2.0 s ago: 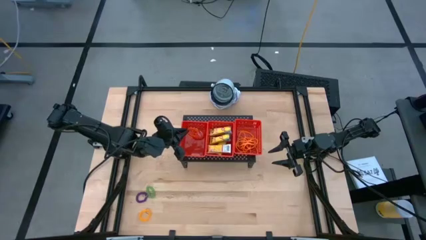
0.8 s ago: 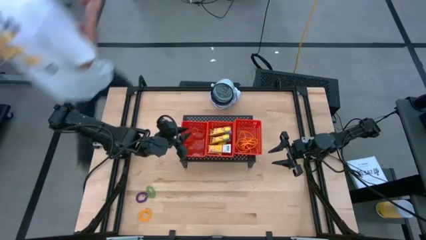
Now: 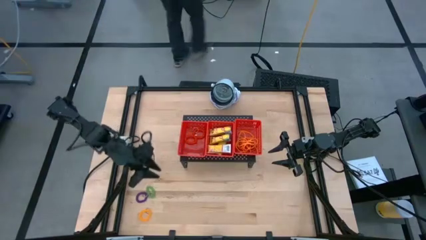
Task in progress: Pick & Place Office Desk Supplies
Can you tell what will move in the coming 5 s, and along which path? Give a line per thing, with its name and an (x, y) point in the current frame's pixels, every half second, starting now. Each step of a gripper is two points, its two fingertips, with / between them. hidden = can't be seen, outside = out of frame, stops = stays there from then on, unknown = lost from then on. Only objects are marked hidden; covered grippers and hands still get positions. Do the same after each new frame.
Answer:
green coil hair tie: (150, 192) hidden hidden hidden hidden hidden (174, 195) (188, 198) (198, 200) (197, 195) (192, 166)
robot's left gripper: (161, 170)/(160, 177) (151, 181)/(154, 187) (145, 183)/(149, 189) (146, 184)/(150, 190) (150, 186)/(151, 189) (154, 186)/(155, 188) (163, 187)/(163, 188) (192, 194)/(192, 195) (207, 199)/(206, 200) (200, 194)/(199, 196) (195, 155)/(195, 157)

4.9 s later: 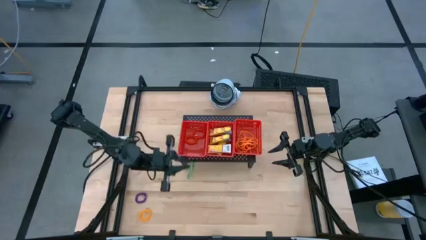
green coil hair tie: (191, 171) (194, 147) (194, 140) (194, 137) stops
robot's left gripper: (195, 162)/(194, 165) (195, 139)/(195, 141) (194, 132)/(195, 134) (194, 130)/(194, 132) stops

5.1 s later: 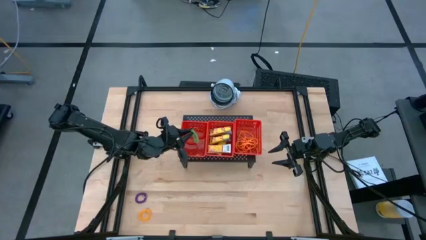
purple coil hair tie: (141, 197) (141, 197) (141, 197) (141, 197) hidden hidden hidden hidden hidden hidden (204, 191)
robot's left gripper: (194, 129)/(195, 131) (190, 124)/(196, 131) (196, 136)/(199, 146) (185, 185)/(181, 195) (156, 193)/(160, 201) (140, 193)/(146, 200) (138, 191)/(144, 198) (144, 194)/(147, 197) (163, 190)/(164, 191) (188, 188)/(188, 189) (203, 193)/(203, 195)

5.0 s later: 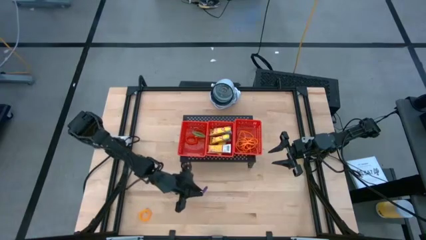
purple coil hair tie: (204, 191) (202, 182) (198, 155) (195, 136) (195, 135) (194, 136) (195, 140) (197, 145) stops
robot's left gripper: (203, 193)/(203, 195) (201, 185)/(201, 188) (197, 158)/(197, 161) (197, 138)/(197, 141) (195, 136)/(196, 139) (195, 137)/(196, 140) (194, 137)/(197, 146) (182, 161)/(179, 170) (168, 197)/(168, 207) (140, 205)/(145, 211) (144, 205)/(149, 212)

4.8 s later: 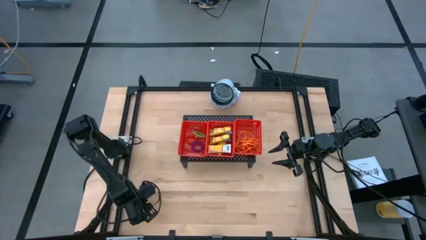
orange coil hair tie: hidden hidden hidden (192, 197) (193, 178) (195, 146) (196, 135) (197, 137) (197, 142) (196, 145) (195, 147)
robot's left gripper: (143, 204)/(149, 210) (143, 204)/(148, 210) (150, 205)/(150, 205) (176, 199)/(176, 200) (205, 190)/(205, 191) (200, 154)/(200, 155) (185, 124)/(186, 125) (193, 133)/(194, 134) (196, 138)/(197, 139) (195, 134)/(199, 144) (172, 124)/(174, 140)

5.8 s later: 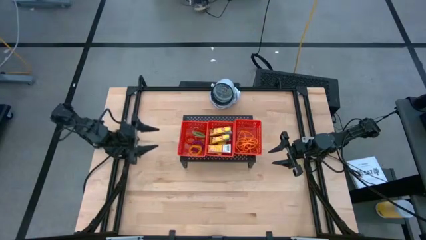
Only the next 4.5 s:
robot's left gripper: (159, 129)/(159, 144) (156, 141)/(150, 157) (160, 153)/(153, 168) (162, 159)/(155, 174) stops

